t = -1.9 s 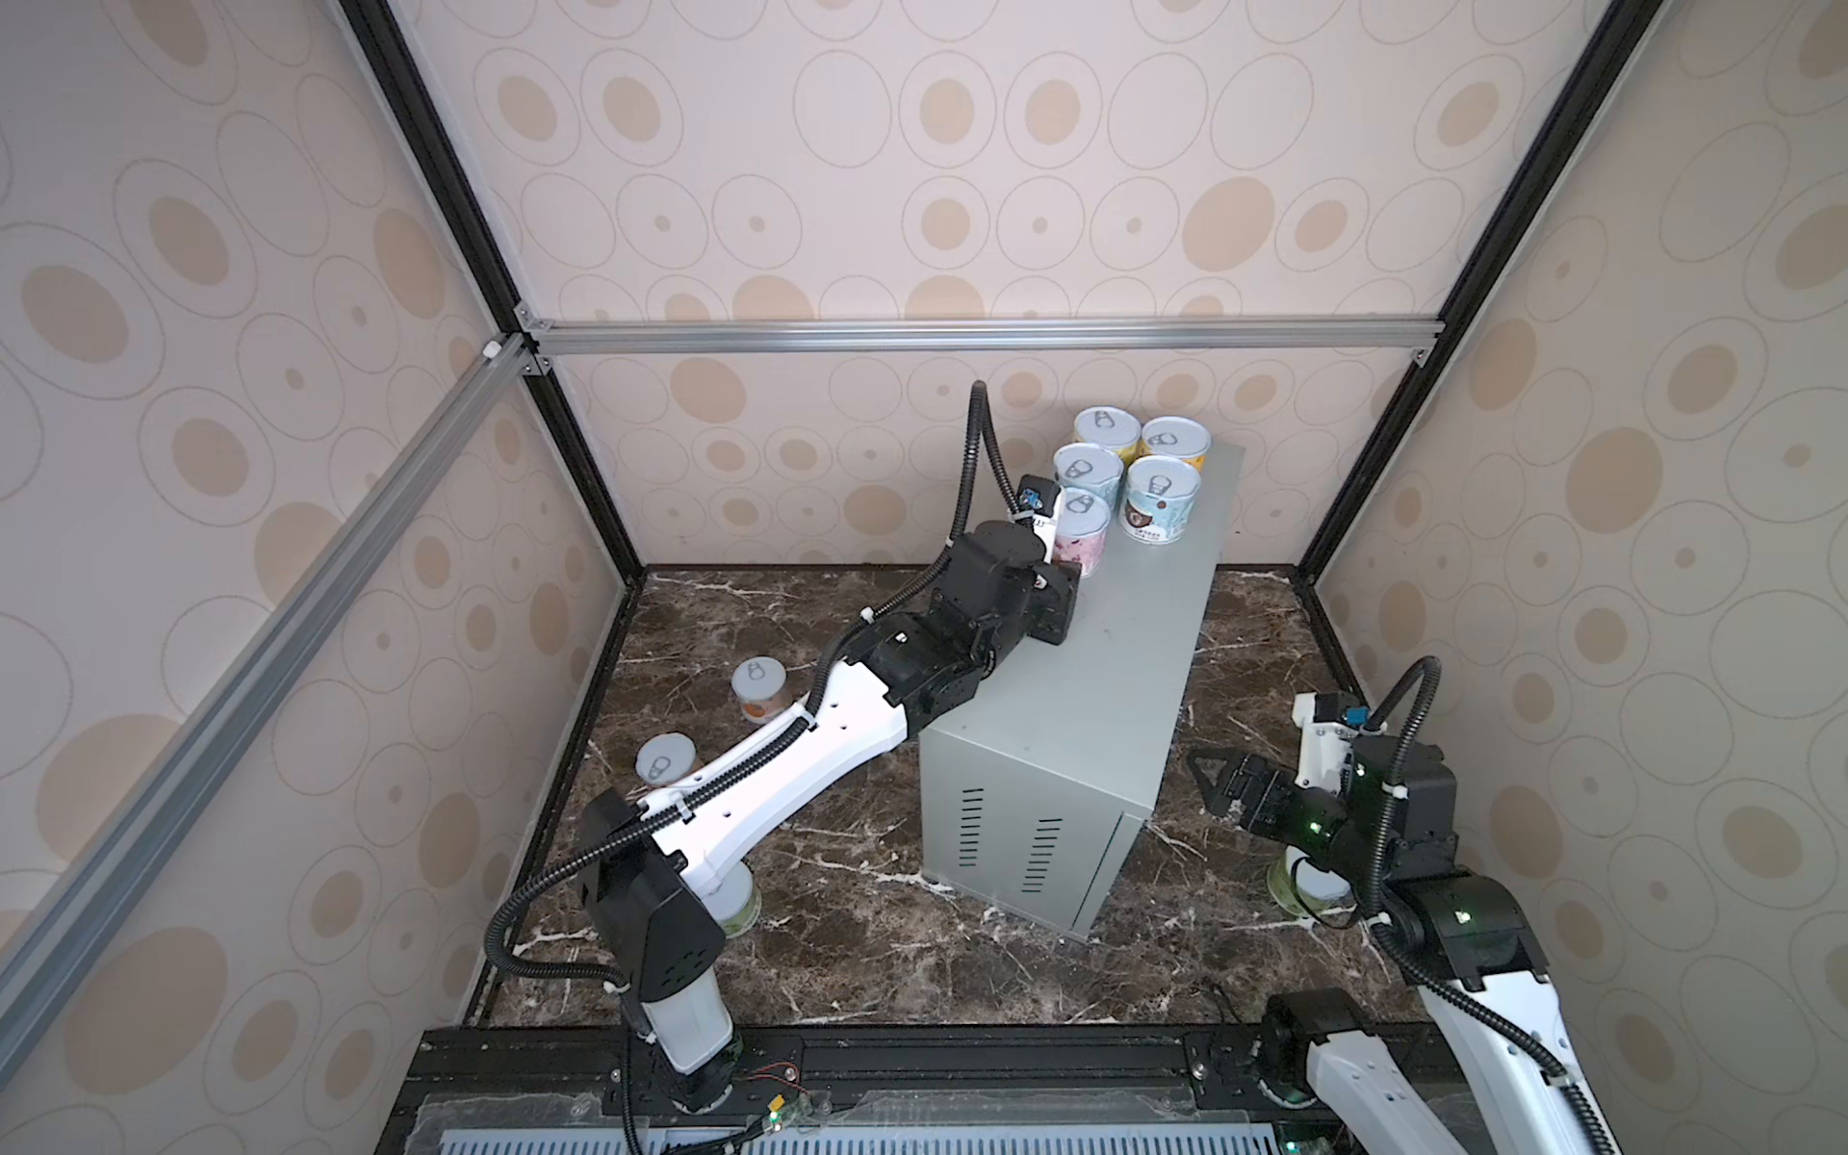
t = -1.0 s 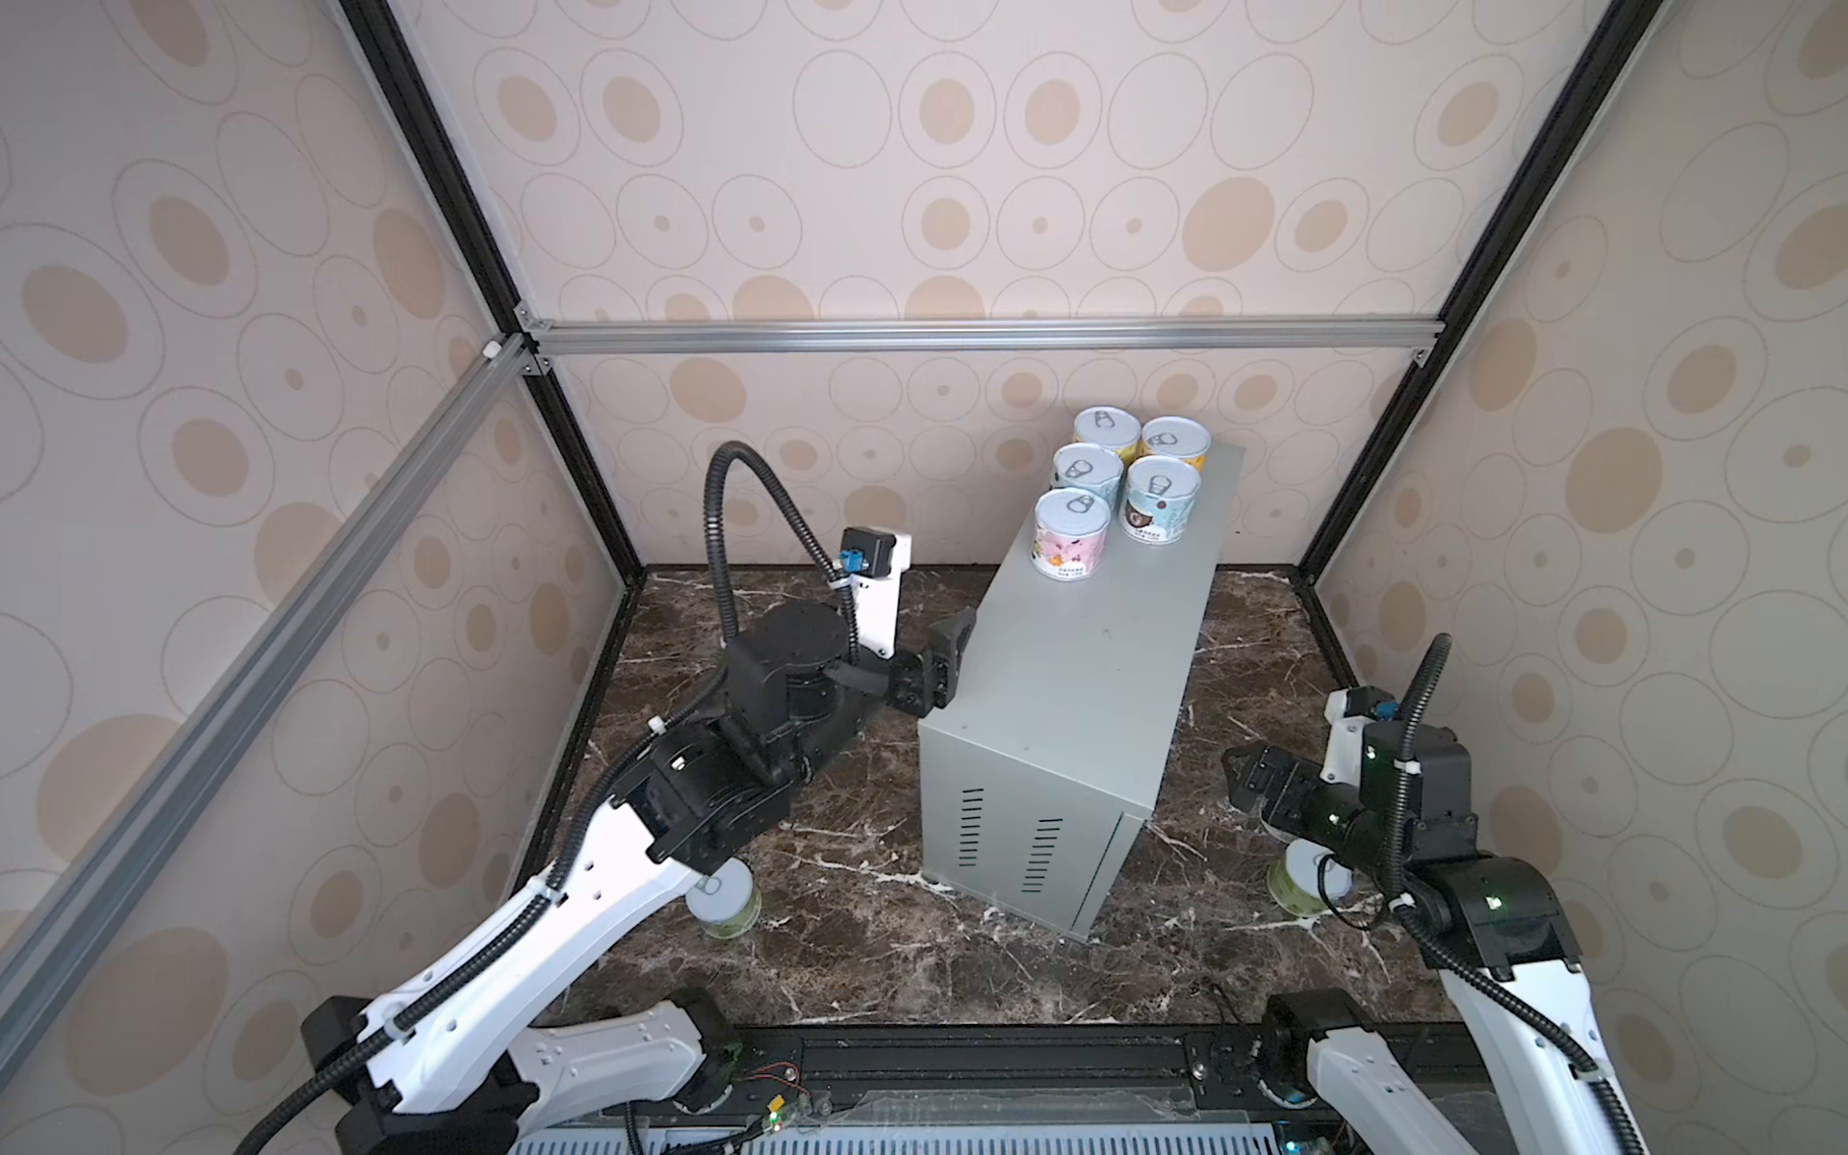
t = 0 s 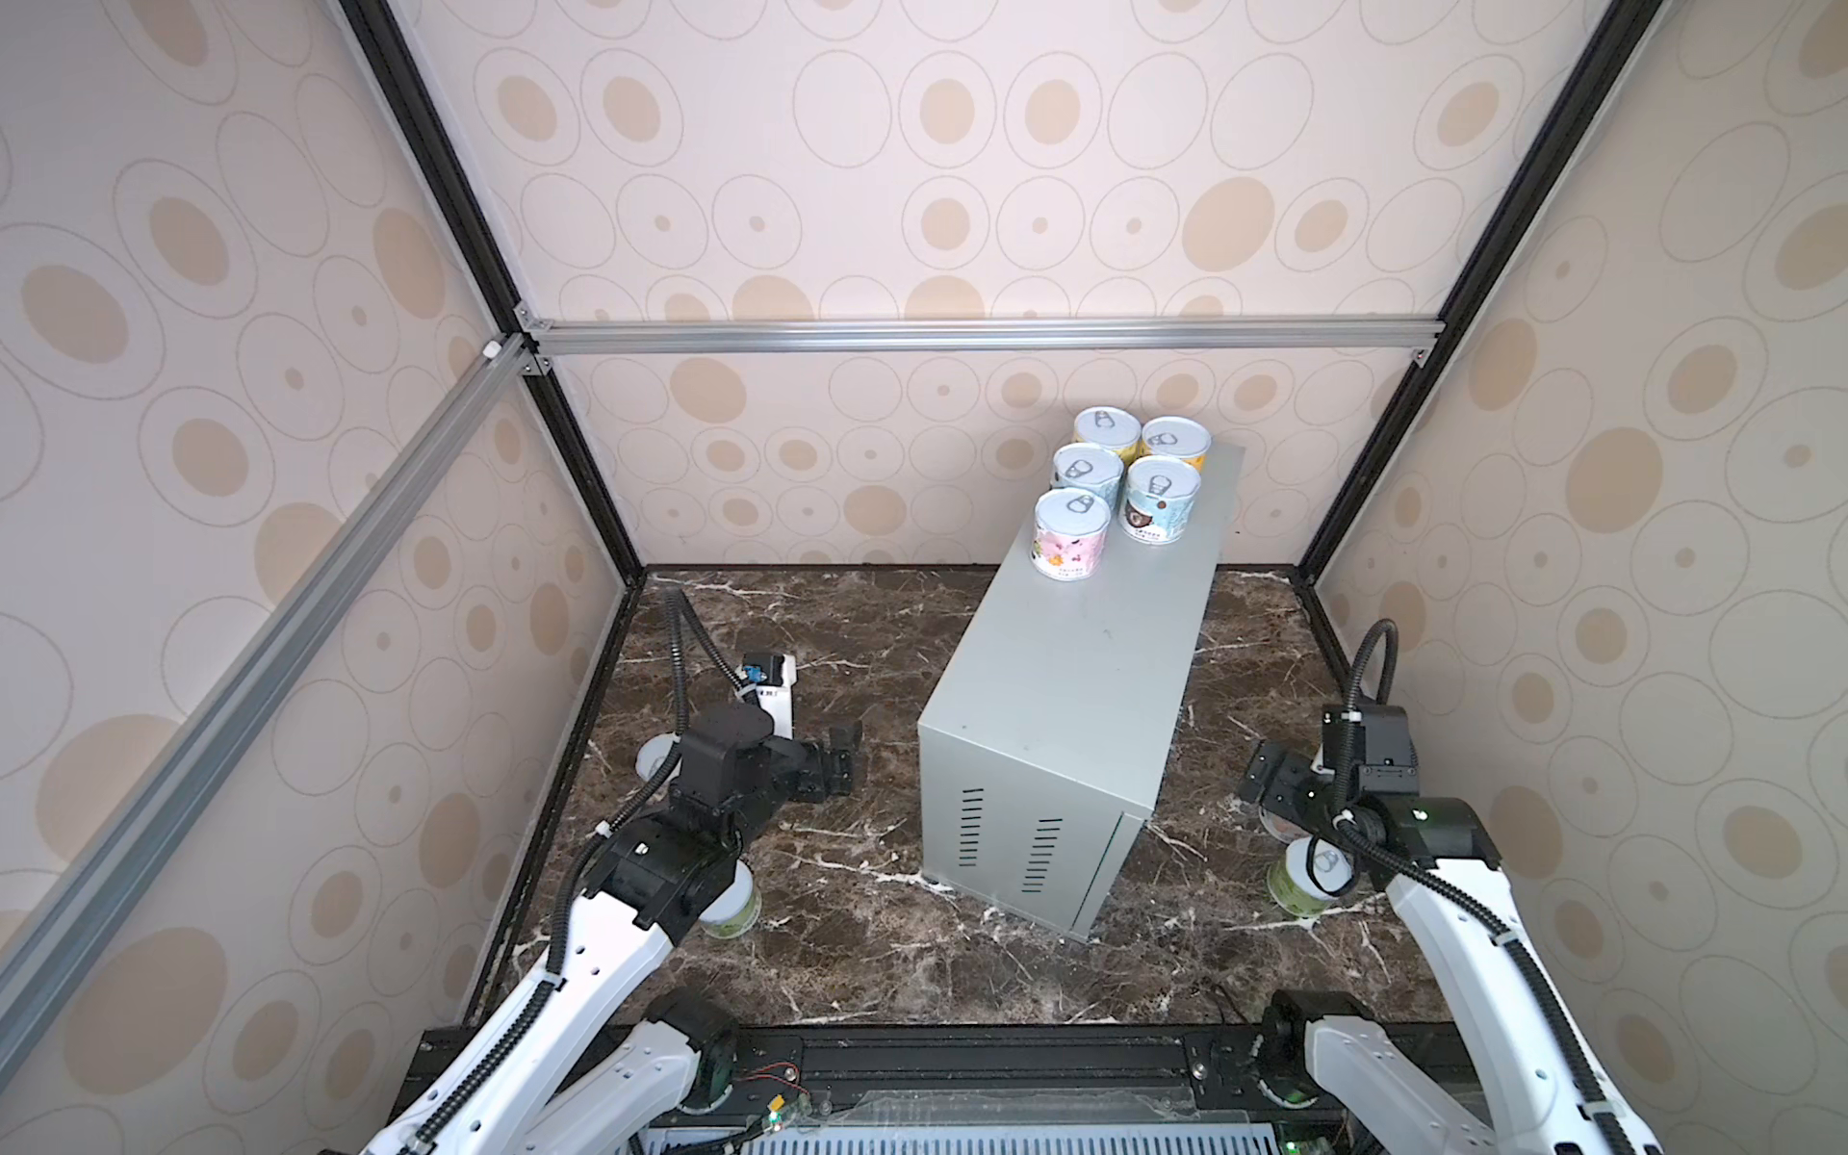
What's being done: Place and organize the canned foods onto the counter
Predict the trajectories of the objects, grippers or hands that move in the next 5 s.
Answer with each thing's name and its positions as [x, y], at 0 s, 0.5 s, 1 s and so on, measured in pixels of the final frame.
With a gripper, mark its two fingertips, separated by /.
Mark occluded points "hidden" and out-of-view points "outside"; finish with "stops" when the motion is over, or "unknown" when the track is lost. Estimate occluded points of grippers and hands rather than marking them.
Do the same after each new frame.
pink label can: [1297, 808] [1297, 808] [1295, 808] [1281, 804] [1259, 797] [1237, 790] [1232, 789] [1231, 790] [1223, 784] [1205, 766] [1229, 753]
robot's left gripper: [777, 720]/[856, 725] [784, 728]/[860, 734] [785, 731]/[860, 737] [786, 731]/[861, 737] [785, 734]/[860, 740] [785, 734]/[860, 740] [786, 735]/[860, 741] [787, 736]/[861, 742] [786, 736]/[860, 742] [810, 746]/[883, 758] [807, 738]/[883, 751]
robot's right gripper: [1251, 770]/[1330, 811] [1298, 762]/[1366, 818] [1294, 763]/[1350, 823] [1269, 760]/[1328, 812] [1214, 752]/[1279, 790] [1193, 755]/[1261, 787] [1190, 775]/[1259, 806] [1194, 782]/[1254, 808] [1195, 782]/[1249, 804] [1169, 757]/[1224, 776] [1192, 748]/[1249, 768]

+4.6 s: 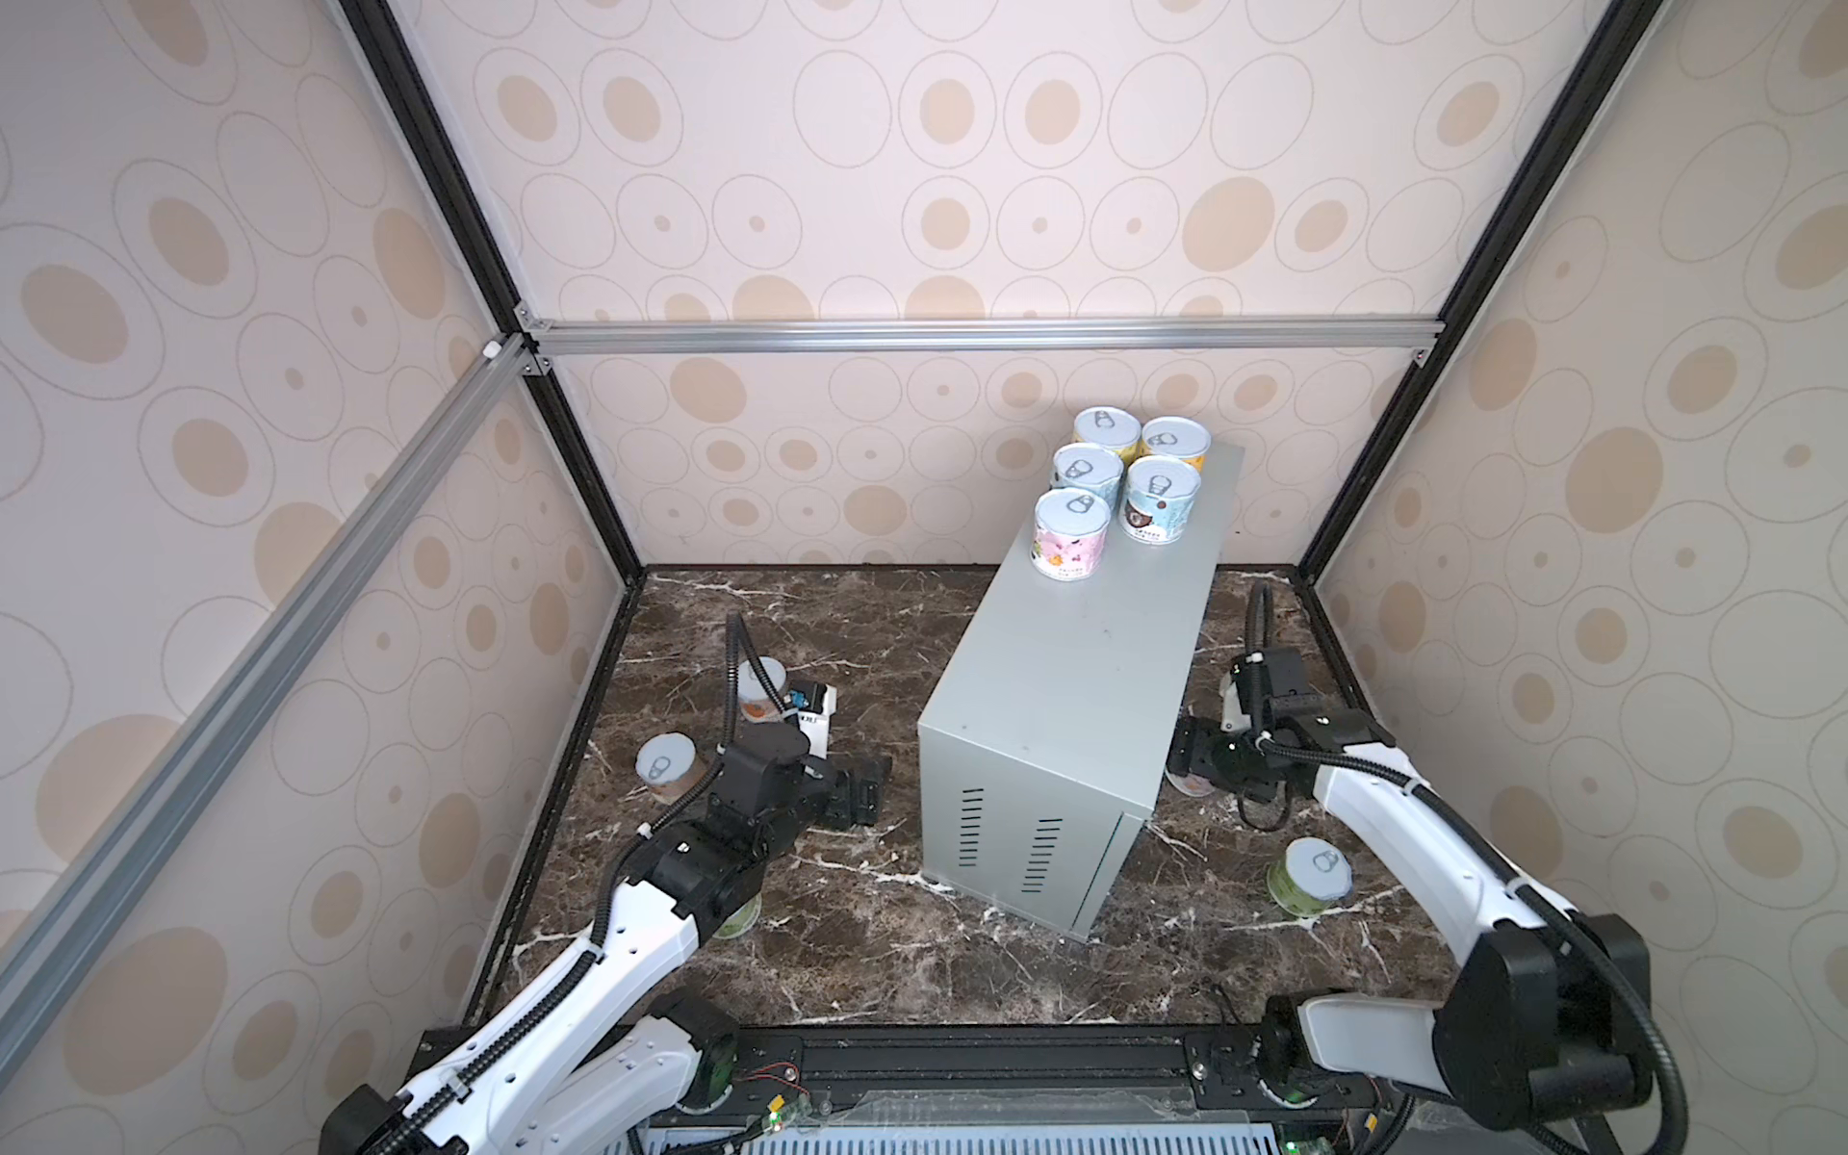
pink label can: [1201, 762] [1236, 751] [1291, 719] [1305, 670] [1291, 603] [1224, 575] [1175, 576] [1162, 575] stops
robot's right gripper: [1167, 755]/[1222, 774] [1202, 743]/[1260, 763] [1250, 708]/[1315, 727] [1263, 667]/[1333, 683] [1252, 602]/[1323, 616] [1187, 582]/[1260, 584] [1135, 591]/[1206, 586] [1119, 580]/[1190, 575] [1099, 577]/[1183, 568] [1126, 587]/[1216, 577] [1137, 593]/[1196, 590]

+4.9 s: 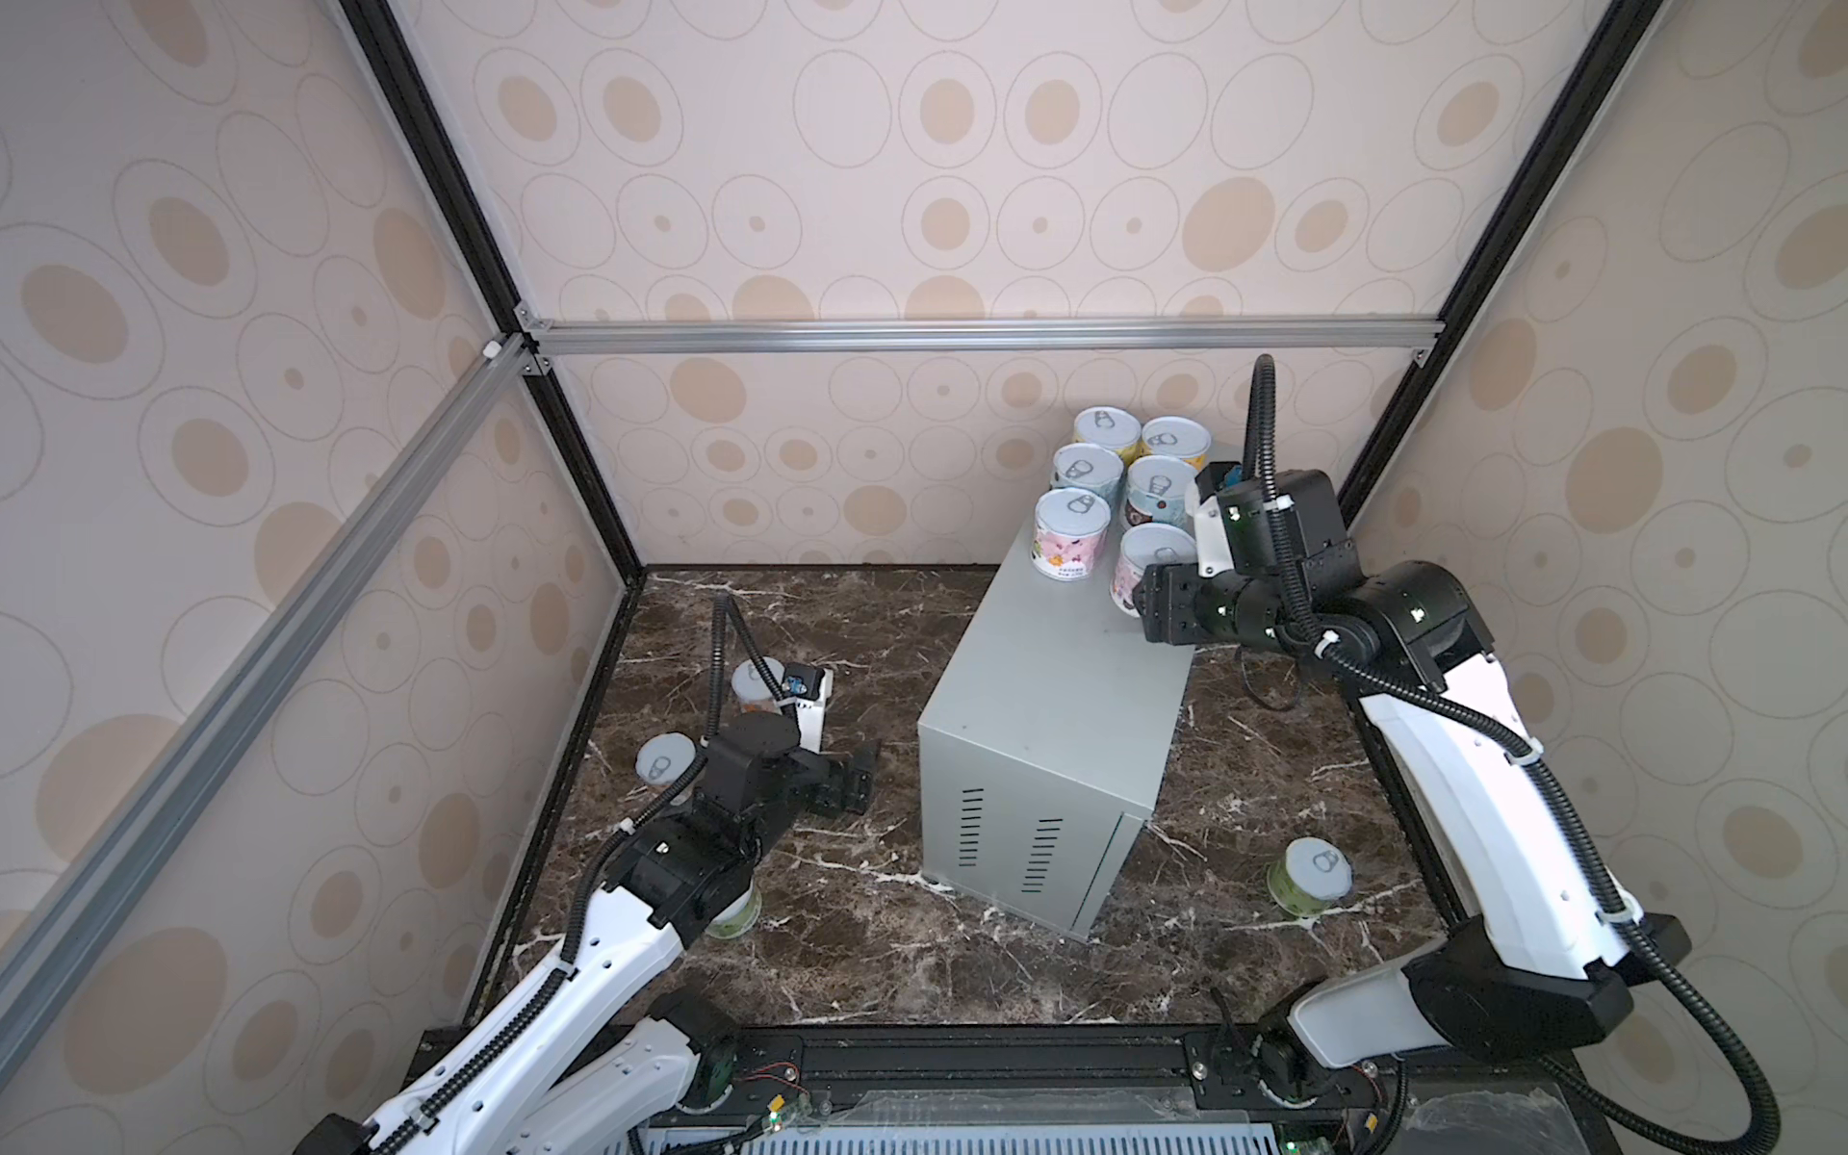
robot's left gripper: [799, 723]/[876, 744] [799, 723]/[876, 744] [798, 723]/[876, 744] [779, 720]/[860, 736] [744, 712]/[829, 717] [729, 707]/[811, 702] [720, 706]/[796, 696] [723, 703]/[793, 692] [728, 697]/[793, 686] stops
robot's right gripper: [1137, 595]/[1201, 592] [1129, 583]/[1176, 581] [1123, 573]/[1170, 570] [1132, 591]/[1212, 586] [1195, 657]/[1284, 655] [1233, 722]/[1326, 739] [1216, 763]/[1283, 803] [1203, 749]/[1265, 786] [1196, 748]/[1256, 783] stops

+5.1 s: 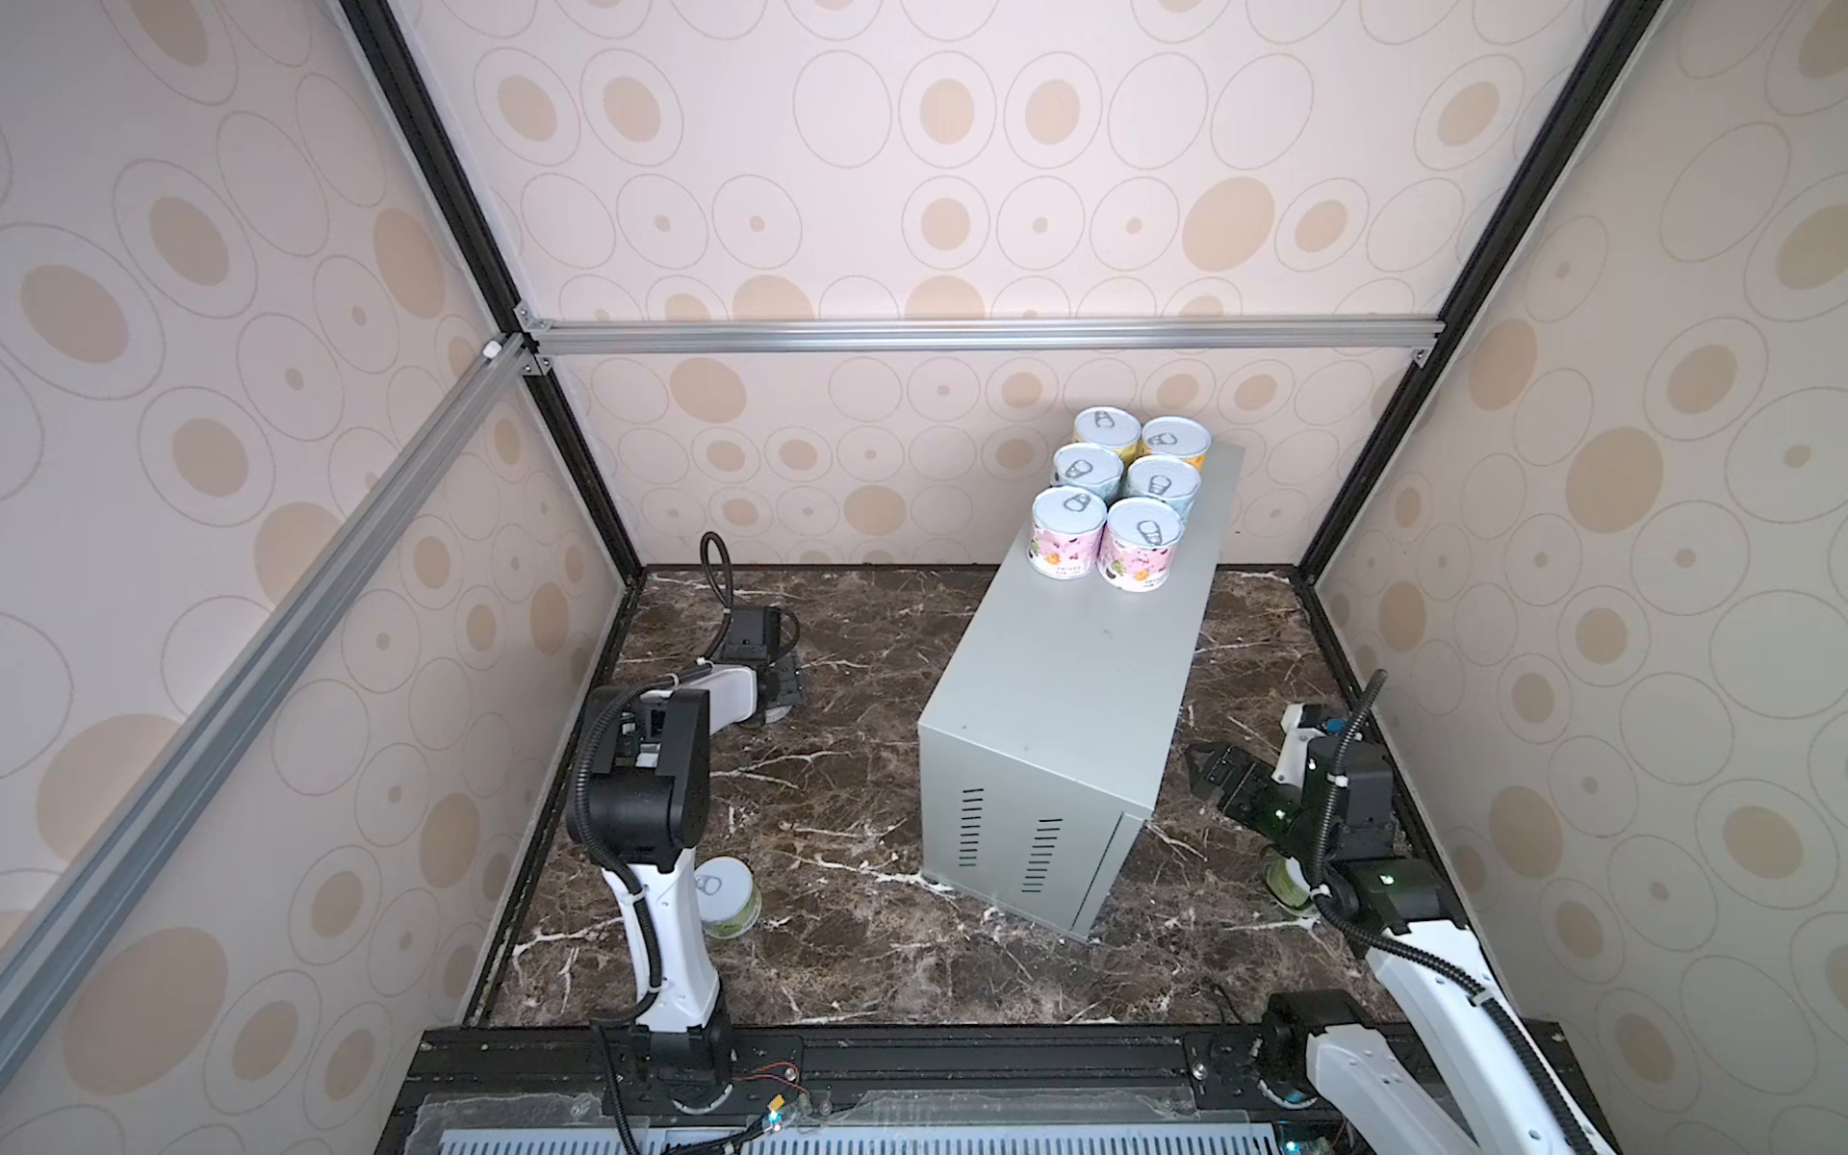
orange label can: [771, 690] [761, 690] [746, 677] [736, 684] [744, 661] [828, 606] [903, 595] [988, 597] [1029, 620] stops
robot's left gripper: [739, 690]/[786, 680] [736, 678]/[785, 665] [724, 675]/[778, 661] [726, 691]/[782, 679] [735, 656]/[795, 654] [813, 589]/[876, 602] [895, 585]/[959, 609] [968, 573]/[1032, 608] [1014, 587]/[1074, 625] [1014, 568]/[1084, 616] [993, 548]/[1079, 603]
robot's right gripper: [1190, 749]/[1250, 783] [1186, 751]/[1244, 784] [1191, 760]/[1249, 793] [1209, 754]/[1272, 784] [1210, 752]/[1274, 781] [1212, 733]/[1277, 761] [1200, 739]/[1265, 761] [1208, 744]/[1276, 764] [1209, 748]/[1279, 767] [1210, 747]/[1280, 767] [1231, 737]/[1305, 756]

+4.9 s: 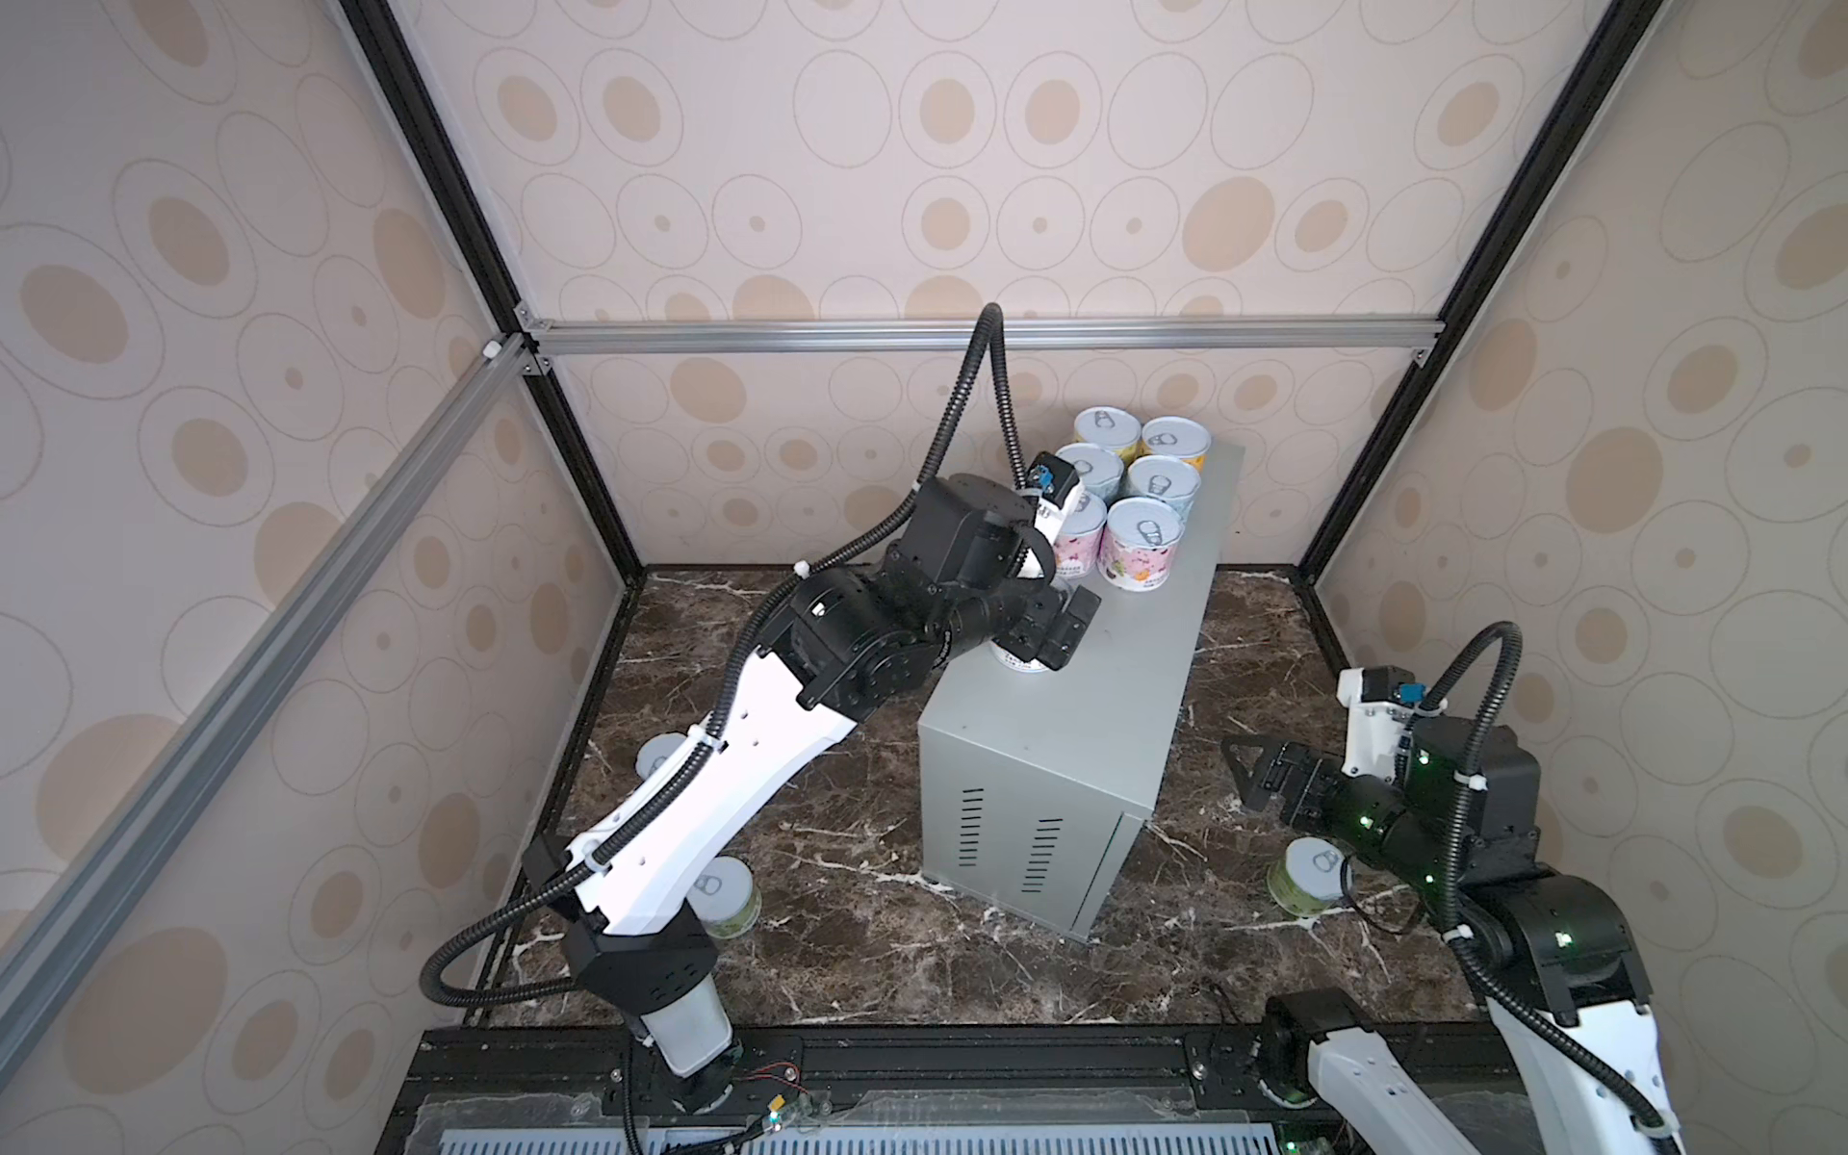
orange label can: [1031, 621] [1033, 621] [1034, 621] [1034, 617] [1040, 603] [1046, 590] stops
robot's left gripper: [1004, 547]/[1089, 600] [936, 578]/[1017, 624] [945, 612]/[1016, 649] [965, 611]/[1029, 639] [991, 616]/[1045, 637] [1006, 607]/[1057, 626] [1010, 601]/[1060, 618] [1004, 598]/[1071, 622] [937, 570]/[1030, 600] [856, 633]/[946, 650] [772, 681]/[851, 671]
robot's right gripper: [1224, 740]/[1297, 761] [1244, 727]/[1321, 743] [1237, 734]/[1313, 751] [1233, 736]/[1309, 753] [1229, 739]/[1305, 753] [1225, 747]/[1302, 760] [1225, 748]/[1301, 761] [1226, 748]/[1303, 761] [1236, 747]/[1314, 761] [1222, 782]/[1300, 799] [1199, 807]/[1274, 832]

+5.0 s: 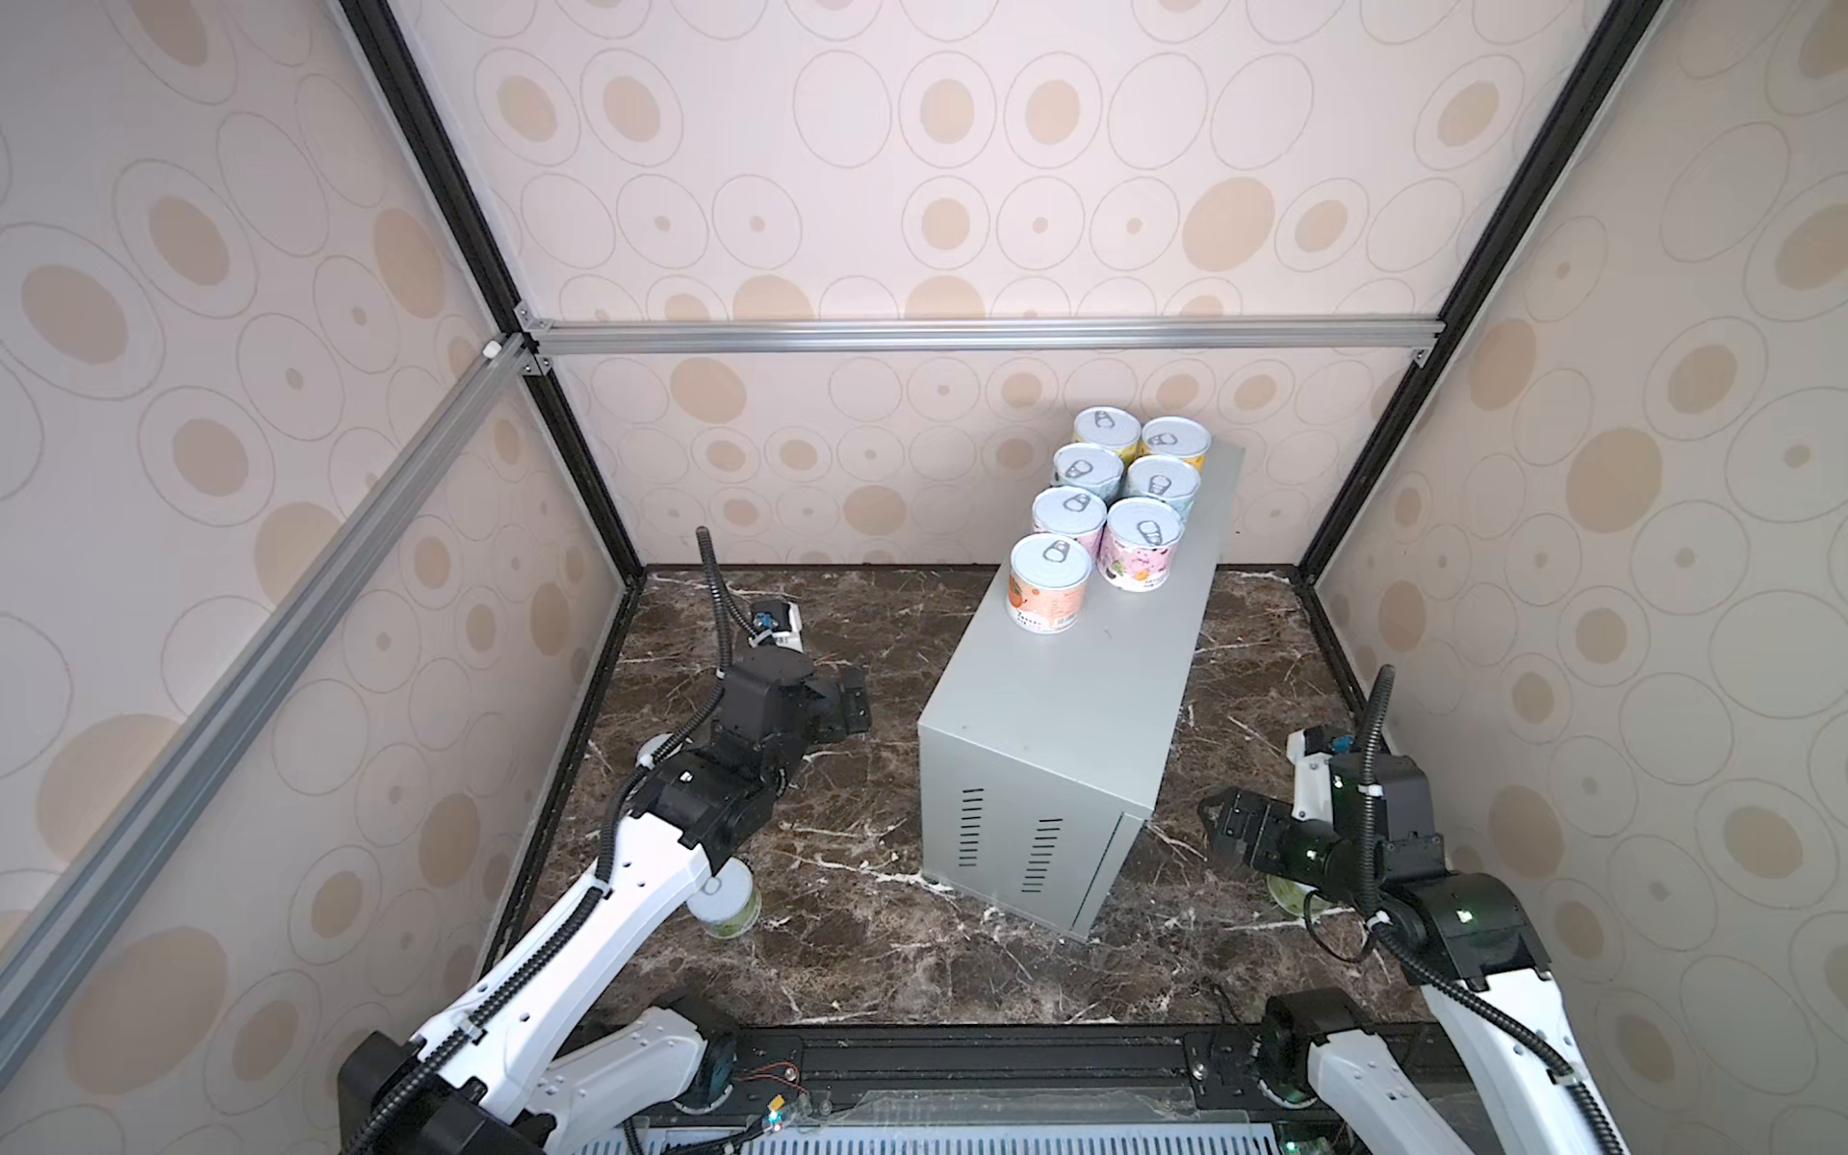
orange label can: [670, 768] [670, 768] hidden [670, 768] [670, 768] [672, 770] [675, 771] [679, 755] [689, 734] [713, 698] [746, 643]
robot's left gripper: [776, 677]/[856, 669] [729, 733]/[798, 700] [675, 764]/[735, 717] [644, 776]/[700, 725] [640, 778]/[695, 729] [640, 799]/[693, 754] [649, 787]/[691, 752] [656, 766]/[702, 732] [675, 741]/[723, 710] [709, 705]/[761, 683] [747, 642]/[803, 633]
robot's right gripper: [1201, 807]/[1276, 831] [1179, 813]/[1246, 844] [1160, 801]/[1222, 831] [1152, 792]/[1210, 819] [1147, 789]/[1203, 816] [1147, 788]/[1203, 816] [1147, 790]/[1203, 817] [1152, 794]/[1208, 821] [1163, 788]/[1220, 814] [1180, 768]/[1239, 796] [1206, 747]/[1269, 775]

